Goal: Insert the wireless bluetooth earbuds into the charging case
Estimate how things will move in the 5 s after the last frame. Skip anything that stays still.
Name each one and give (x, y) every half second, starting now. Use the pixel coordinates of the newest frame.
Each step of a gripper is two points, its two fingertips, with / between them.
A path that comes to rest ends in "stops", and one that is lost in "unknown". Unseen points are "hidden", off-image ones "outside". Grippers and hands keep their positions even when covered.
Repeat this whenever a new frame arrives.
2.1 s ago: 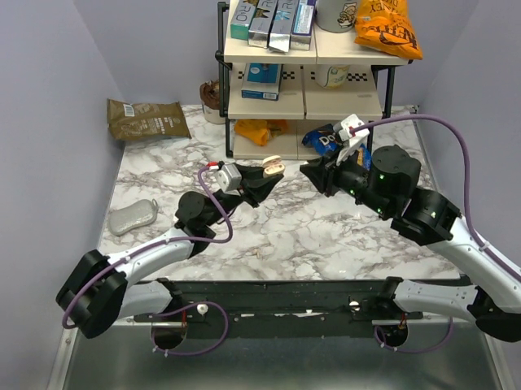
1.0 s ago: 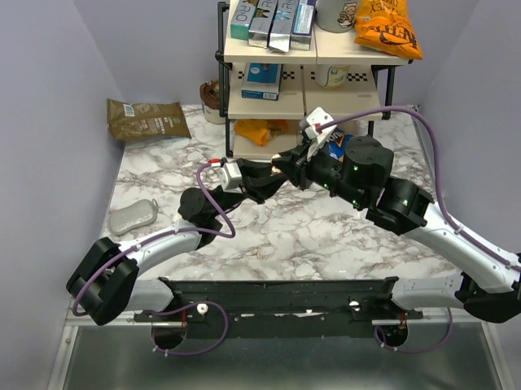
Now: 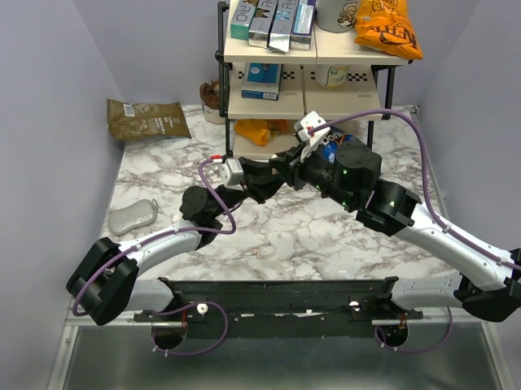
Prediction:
robot's right gripper: (271, 159)/(275, 156) (275, 154)/(279, 151) (275, 154)/(279, 151) (273, 154)/(277, 151) (272, 156)/(276, 152) (269, 159)/(279, 152) (275, 149)/(293, 138) (275, 154)/(294, 141) (269, 158)/(289, 144) (270, 157)/(291, 143) (273, 159)/(294, 146)

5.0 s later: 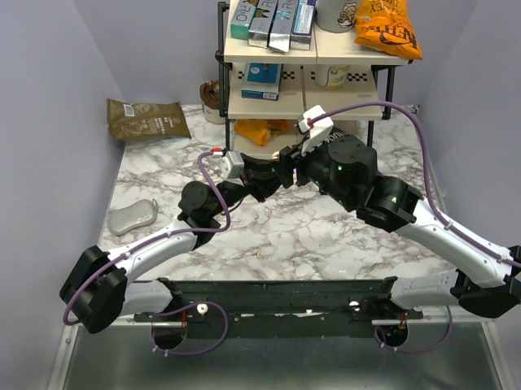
beige earbud charging case: (280, 158) (279, 158) (278, 157) (278, 157) (277, 158) (274, 160) (264, 164) (229, 177) (213, 183) (210, 183) (209, 183)
beige earbud: (275, 160) (275, 160) (274, 160) (274, 160) (273, 161) (271, 164) (260, 169) (227, 182) (212, 188) (209, 189) (207, 189)
robot's left gripper: (289, 162)/(292, 168) (288, 161)/(291, 167) (286, 160)/(289, 166) (285, 160)/(289, 166) (285, 161)/(288, 167) (283, 161)/(287, 167) (274, 164)/(278, 170) (230, 180)/(235, 185) (220, 183)/(226, 187) stops
robot's right gripper: (273, 159)/(294, 146) (277, 160)/(298, 147) (284, 158)/(305, 146) (282, 162)/(303, 148) (275, 165)/(297, 150) (278, 162)/(300, 148) (289, 169)/(311, 156) (269, 240)/(281, 229) (250, 245)/(264, 238) (250, 250)/(265, 245) (249, 251)/(262, 245)

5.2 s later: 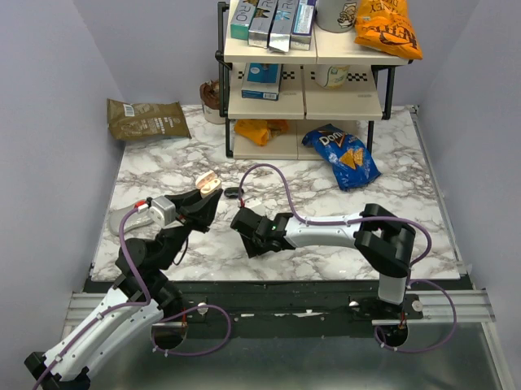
beige earbud charging case: (208, 184) (207, 184) (207, 184) (207, 184) (214, 179) (237, 158) (261, 144) (273, 142) (279, 136) (284, 133) (284, 137)
beige earbud: (207, 189) (206, 190) (206, 190) (206, 190) (213, 184) (236, 163) (259, 149) (271, 147) (276, 140) (280, 138) (280, 142)
beige earbud: hidden hidden hidden hidden hidden (313, 132) (307, 135) (301, 136) (303, 131) (303, 128) (297, 131)
robot's left gripper: (216, 184)/(222, 188) (215, 185)/(221, 189) (215, 185)/(221, 189) (215, 185)/(221, 189) (217, 182)/(223, 186) (245, 160)/(251, 164) (274, 144)/(279, 150) (280, 144)/(284, 150) (287, 138)/(291, 143) (290, 136)/(295, 141) (291, 141)/(296, 147)
robot's right gripper: (250, 251)/(262, 246) (249, 254)/(260, 249) (252, 254)/(257, 251) (256, 254)/(260, 252) (269, 219)/(273, 218) (294, 148)/(299, 146) (304, 134)/(309, 132) (294, 139)/(299, 136) (296, 134)/(301, 131) (300, 127)/(306, 124) (294, 130)/(300, 128)

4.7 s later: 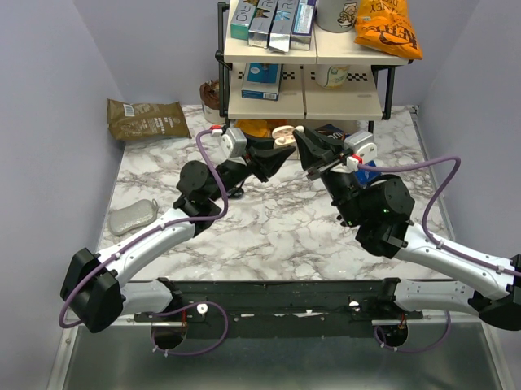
beige earbud charging case: (284, 136) (283, 138) (282, 139) (281, 142) (268, 153) (239, 165) (237, 171) (237, 174) stops
beige earbud: (281, 141) (280, 143) (279, 144) (278, 147) (266, 158) (237, 170) (235, 176) (234, 179) stops
beige earbud: (300, 129) (296, 133) (295, 134) (296, 134) (302, 128) hidden hidden hidden hidden (303, 225) (303, 225)
robot's left gripper: (291, 139)/(295, 145) (291, 141)/(295, 147) (291, 142)/(295, 148) (290, 143)/(294, 150) (274, 157)/(278, 163) (242, 167)/(248, 171) (240, 173)/(246, 178) (243, 175)/(248, 179) stops
robot's right gripper: (296, 129)/(301, 126) (292, 133)/(297, 130) (291, 134)/(296, 132) (291, 135)/(296, 133) (314, 117)/(319, 115) (292, 186)/(295, 186) (298, 218)/(302, 217) (299, 224)/(303, 223) (294, 222)/(306, 221) (291, 216)/(305, 217) (293, 220)/(307, 220)

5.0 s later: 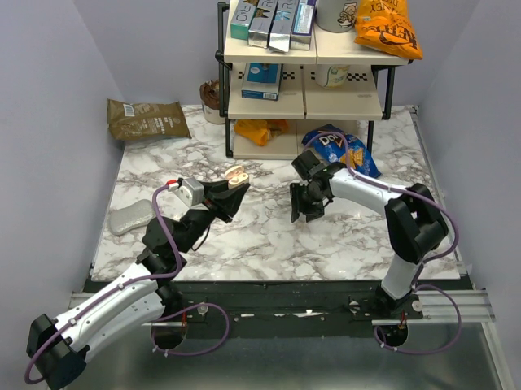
beige earbud charging case: (237, 176) (237, 176) (238, 177) (238, 177) (238, 177) (238, 177) (241, 177) (253, 173) (272, 168) (281, 160) (282, 158)
beige earbud: (234, 181) (234, 181) (235, 182) (235, 182) (235, 182) (235, 182) (239, 182) (251, 178) (269, 173) (278, 165) (278, 164)
beige earbud: (303, 225) (303, 225) (303, 225) (303, 225) (303, 225) (303, 222) (305, 211) hidden (299, 153) (296, 151) (291, 153)
robot's left gripper: (243, 178)/(249, 182) (244, 179)/(249, 183) (244, 179)/(250, 183) (245, 179)/(250, 183) (245, 179)/(250, 184) (245, 179)/(250, 184) (246, 180)/(251, 184) (261, 171)/(266, 176) (281, 170)/(285, 177) (289, 159)/(293, 167) (290, 160)/(294, 167)
robot's right gripper: (293, 220)/(307, 220) (294, 223)/(306, 223) (296, 226)/(306, 226) (297, 225)/(306, 226) (299, 225)/(304, 225) (301, 224)/(304, 225) (299, 188)/(303, 188) (308, 155)/(313, 153) (299, 155)/(304, 152) (294, 151)/(299, 148) (289, 149)/(294, 146)

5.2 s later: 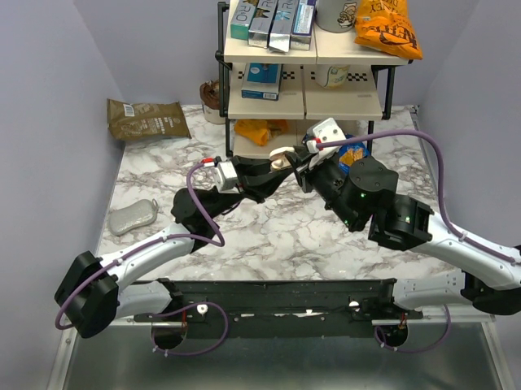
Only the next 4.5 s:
beige earbud charging case: (282, 158) (282, 159) (283, 160) (285, 157) (285, 147) stops
beige earbud: (278, 164) (278, 165) (279, 166) (280, 162) (280, 152) stops
beige earbud: (288, 154) (289, 156) (289, 157) (289, 153) (297, 140) (307, 132) (299, 140) (296, 145) (295, 147) (293, 150)
robot's left gripper: (290, 160)/(293, 167) (290, 161)/(294, 168) (290, 161)/(294, 169) (292, 159)/(296, 165) (293, 149)/(297, 156) stops
robot's right gripper: (288, 150)/(293, 147) (290, 152)/(295, 148) (290, 153)/(295, 149) (290, 149)/(295, 146) (295, 139)/(301, 136) (303, 132)/(309, 129) (295, 140)/(301, 137) (293, 146)/(298, 143) (293, 146)/(298, 143) (290, 150)/(297, 145)

